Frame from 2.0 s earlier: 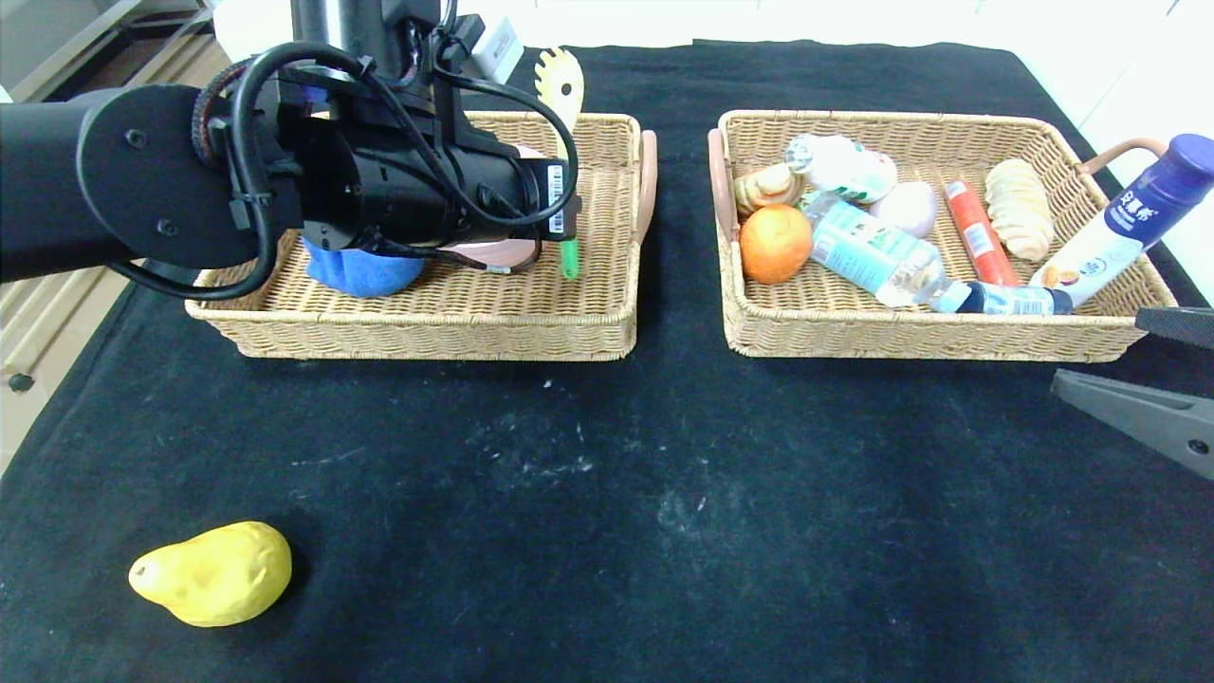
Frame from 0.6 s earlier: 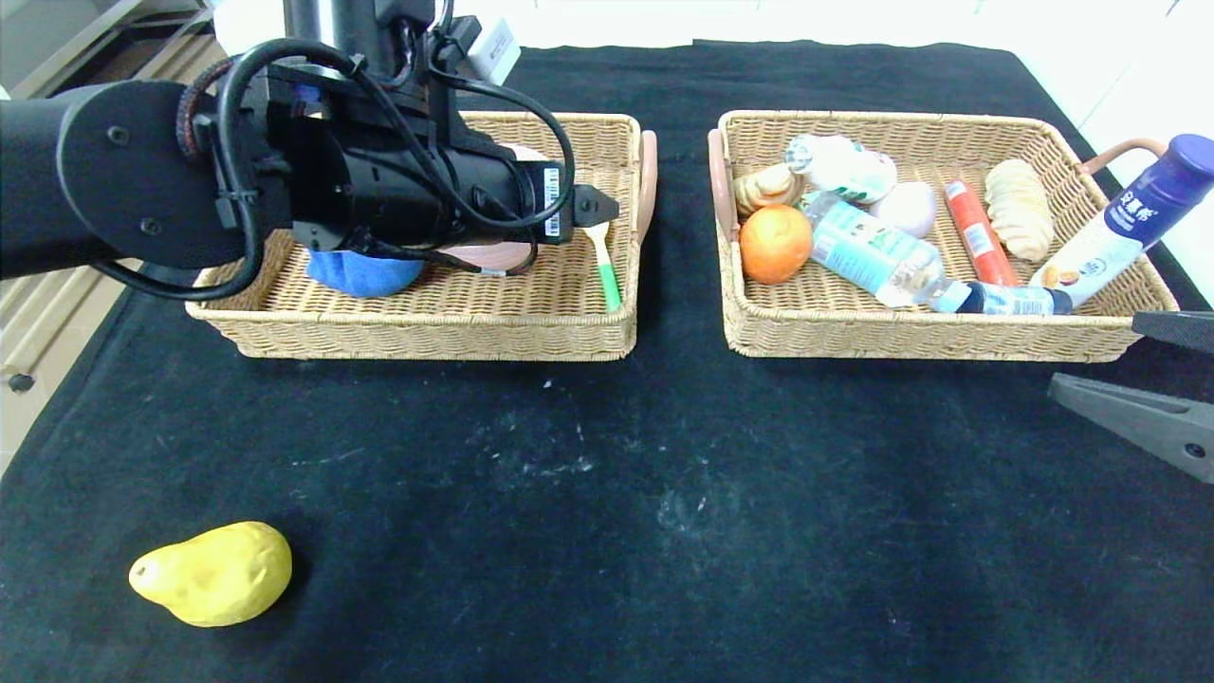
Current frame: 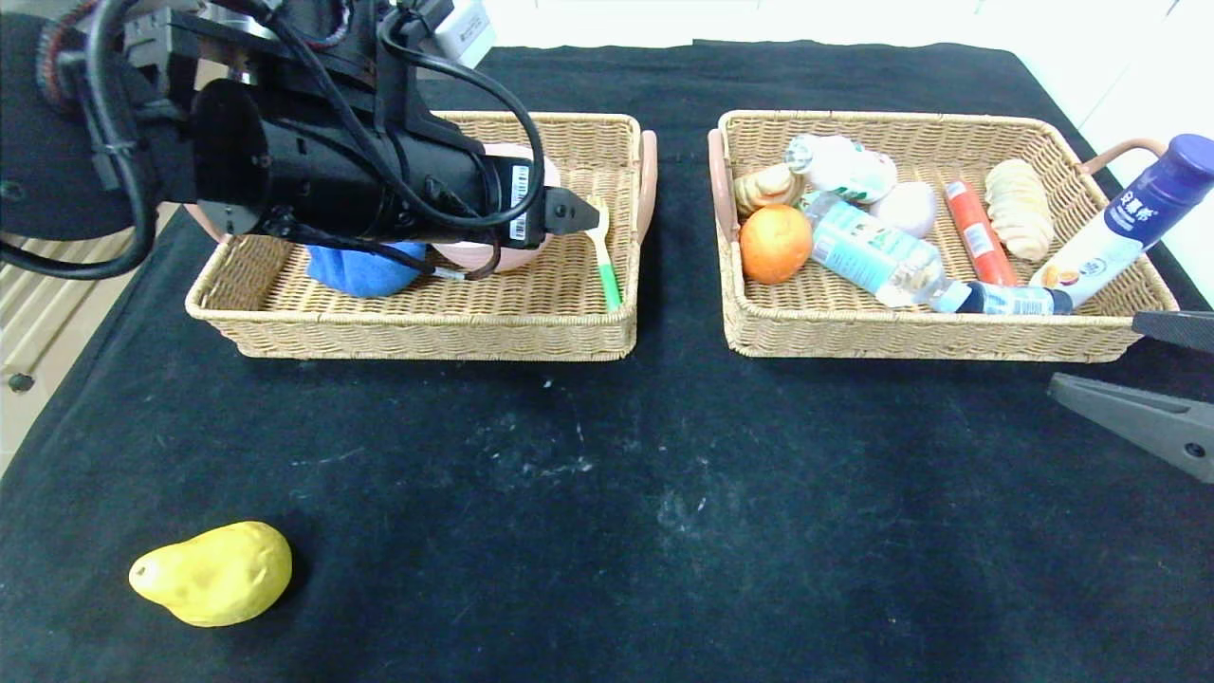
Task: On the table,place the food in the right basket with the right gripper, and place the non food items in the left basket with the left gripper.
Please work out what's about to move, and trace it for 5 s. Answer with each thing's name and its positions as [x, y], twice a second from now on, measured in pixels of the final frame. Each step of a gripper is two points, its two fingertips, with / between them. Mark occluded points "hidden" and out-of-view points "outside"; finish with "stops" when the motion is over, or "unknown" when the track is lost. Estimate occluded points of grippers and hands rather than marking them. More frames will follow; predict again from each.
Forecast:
left gripper: [601, 216]/[533, 139] [525, 292]/[443, 204] [430, 372]/[343, 279] [343, 439]/[252, 345] [283, 522]/[201, 424] [260, 583]/[188, 475] [254, 622]/[189, 502] [254, 641]/[196, 518] [262, 634]/[208, 522] [267, 622]/[216, 521] [272, 610]/[225, 520]

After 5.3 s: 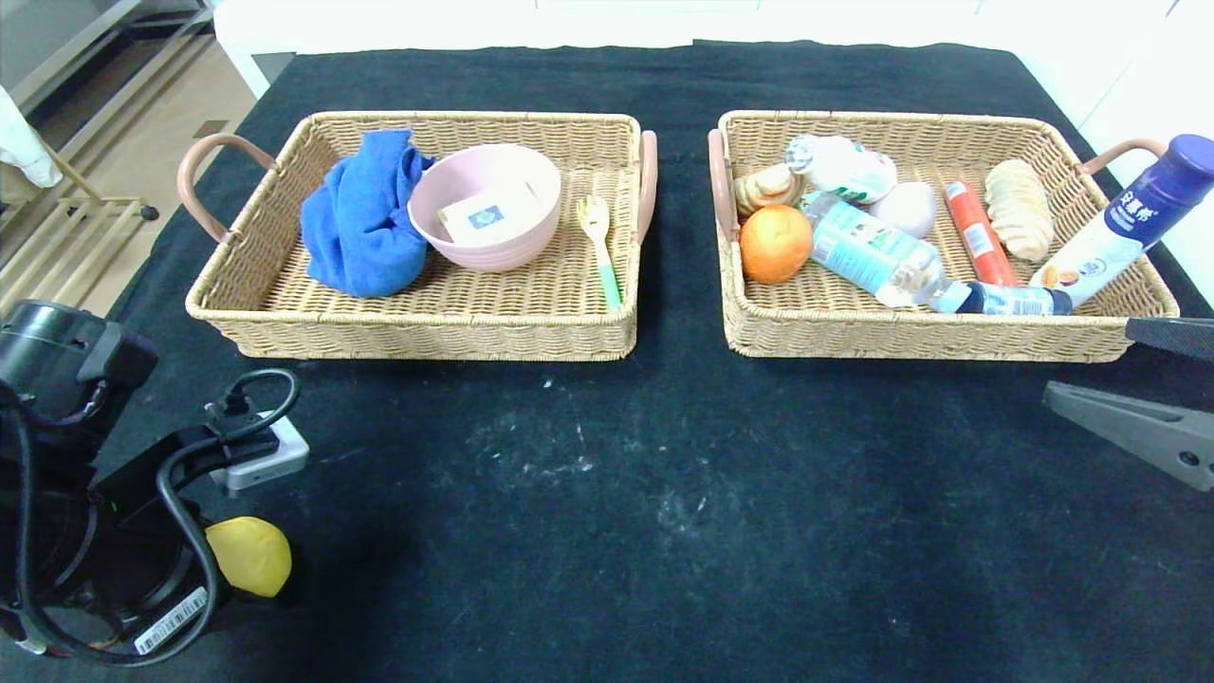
yellow pear: [222, 563] [222, 563] [220, 562] [243, 540] [326, 511] [434, 499] [537, 494] [609, 497] [644, 498] [657, 501] [659, 501]
left gripper: [275, 603]/[230, 520] [273, 603]/[230, 520] [271, 602]/[228, 518] [294, 580]/[247, 499] [380, 550]/[331, 471] [489, 529]/[439, 457] [596, 513]/[535, 453] [675, 504]/[590, 457] [705, 505]/[621, 459] [713, 511]/[624, 462] [723, 515]/[609, 452]

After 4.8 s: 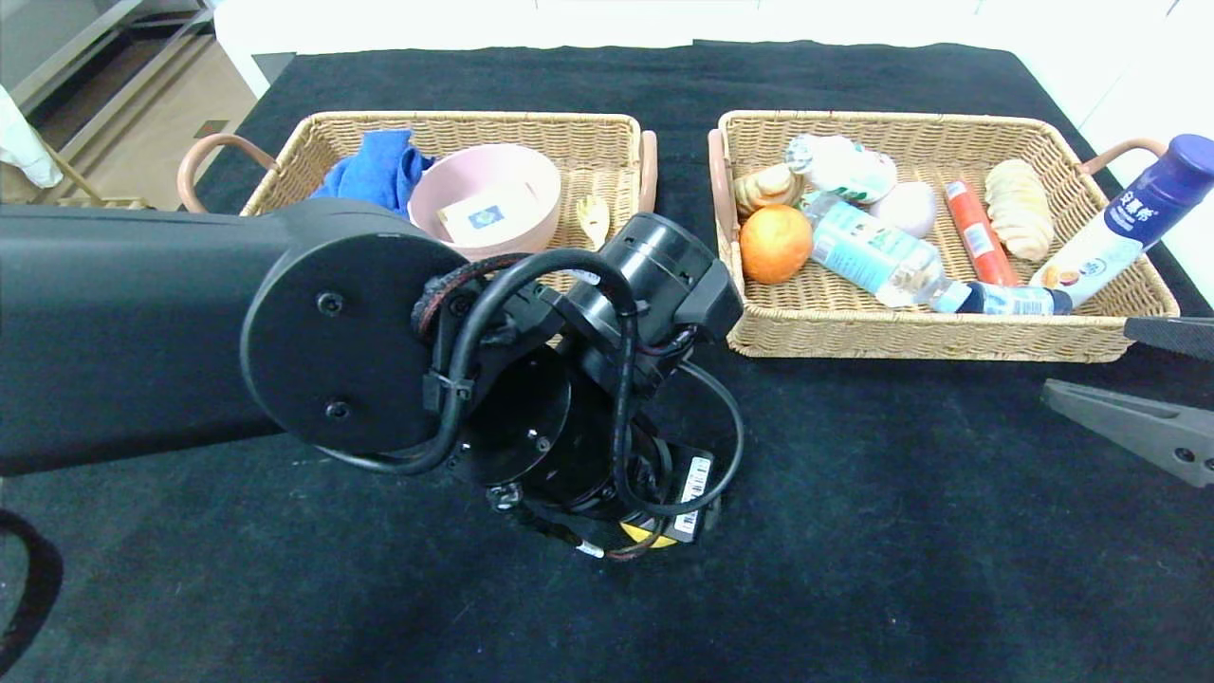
left gripper: [719, 512]/[616, 457] [730, 519]/[599, 443] [730, 507]/[598, 429] [722, 480]/[584, 396] [652, 430]/[521, 331] [553, 402]/[415, 293] [501, 372]/[388, 312] [468, 418]/[364, 343] [437, 476]/[340, 376] [425, 493]/[330, 384] [420, 496]/[326, 383]
right gripper: [1041, 387]/[1123, 326] [1040, 387]/[1121, 326] [1041, 387]/[1123, 326] [1039, 387]/[1121, 326] [1039, 384]/[1121, 325] [1032, 374]/[1119, 319] [1025, 374]/[1112, 322] [1020, 374]/[1107, 323] [1014, 374]/[1102, 323] [984, 394]/[1065, 334] [944, 421]/[1016, 350]

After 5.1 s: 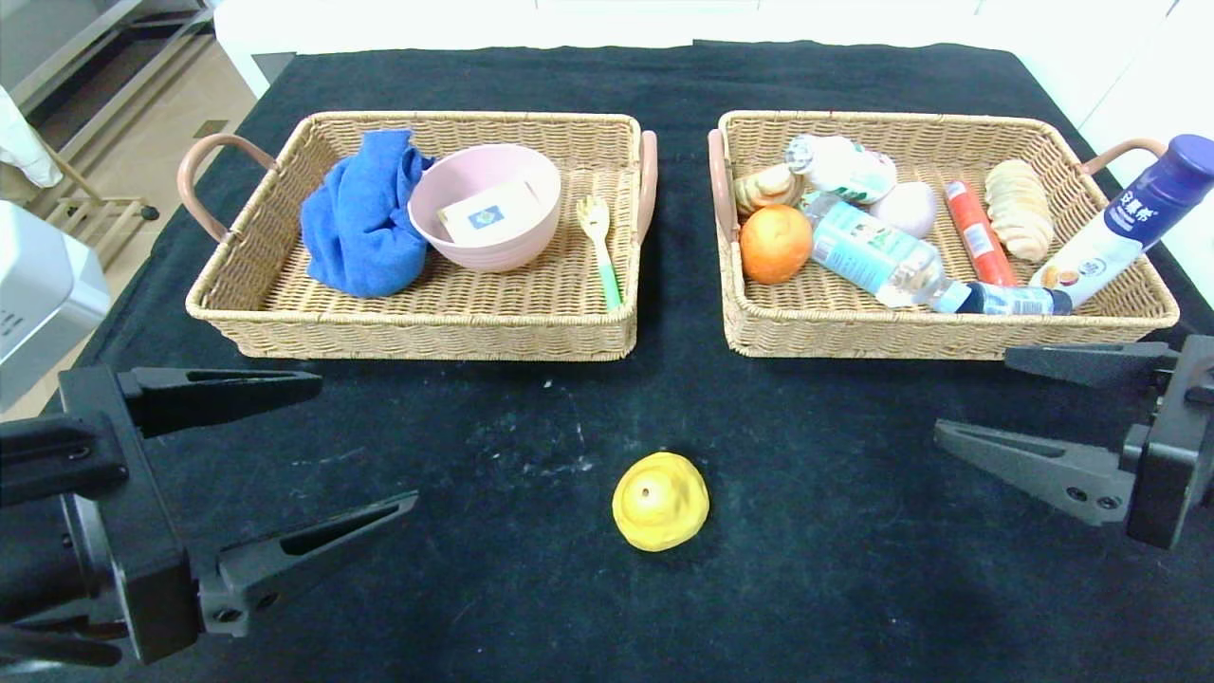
yellow pear: [660, 501] [660, 501] [660, 501] [659, 501] [657, 501] [656, 501] [654, 501] [654, 501] [654, 501] [656, 494] [666, 457]
left gripper: [419, 497]/[324, 383] [416, 500]/[323, 386] [395, 486]/[298, 366] [391, 486]/[295, 366] [388, 487]/[292, 366] [386, 490]/[291, 367] stops
right gripper: [933, 429]/[1003, 355] [843, 495]/[913, 392] [732, 516]/[812, 412] [687, 534]/[768, 429] [643, 553]/[725, 447] [605, 563]/[688, 459] [597, 543]/[678, 449] [592, 534]/[673, 445] [599, 524]/[668, 453] [601, 517]/[669, 446] [607, 480]/[683, 410]

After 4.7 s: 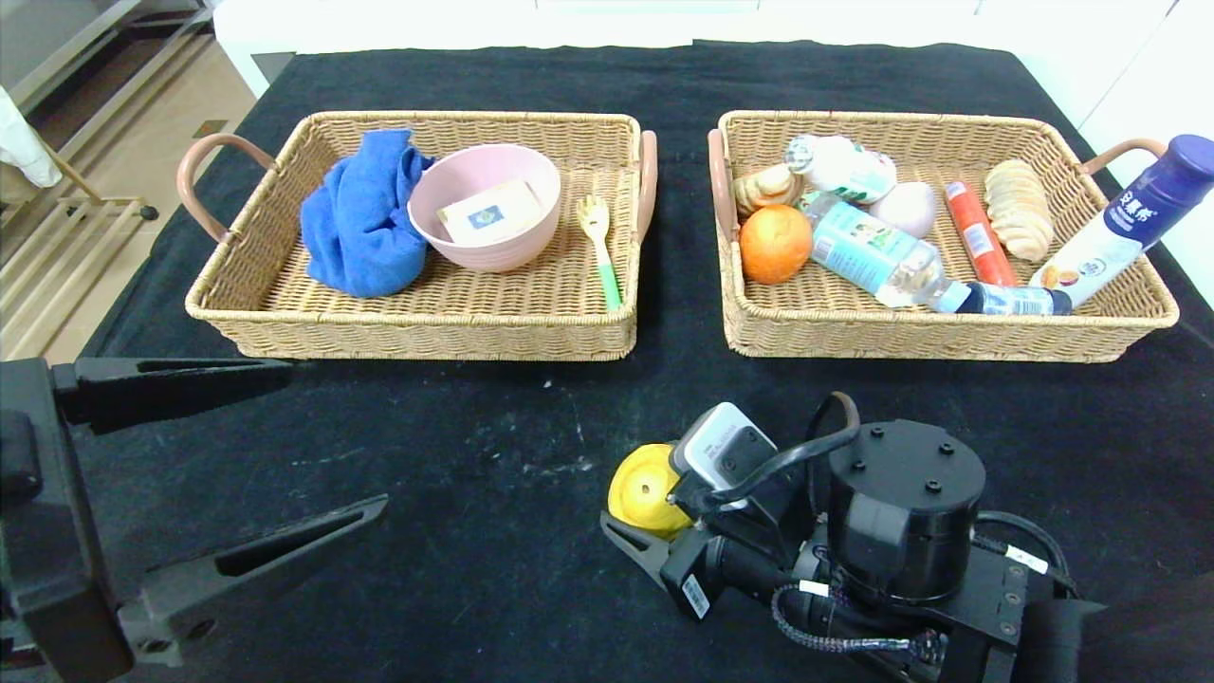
yellow pear: [656, 491] [671, 440] [727, 331] [819, 234] [907, 151] [934, 133] [941, 137] [943, 200] [976, 251] stops
left gripper: [387, 499]/[294, 370] [389, 499]/[296, 370] [392, 499]/[299, 372] [394, 501]/[301, 373] [394, 503]/[301, 374] [392, 501]/[300, 374] [391, 499]/[298, 372] [390, 500]/[297, 373] [390, 497]/[296, 371] [382, 483]/[285, 363] [325, 480]/[221, 372]
right gripper: [601, 514]/[670, 444] [610, 463]/[689, 392] [662, 345]/[749, 287] [753, 249]/[836, 204] [841, 166]/[916, 134] [875, 146]/[945, 116] [886, 146]/[952, 120] [879, 151]/[969, 122] [879, 157]/[979, 127] [898, 169]/[1003, 134] [1002, 198]/[1107, 157]

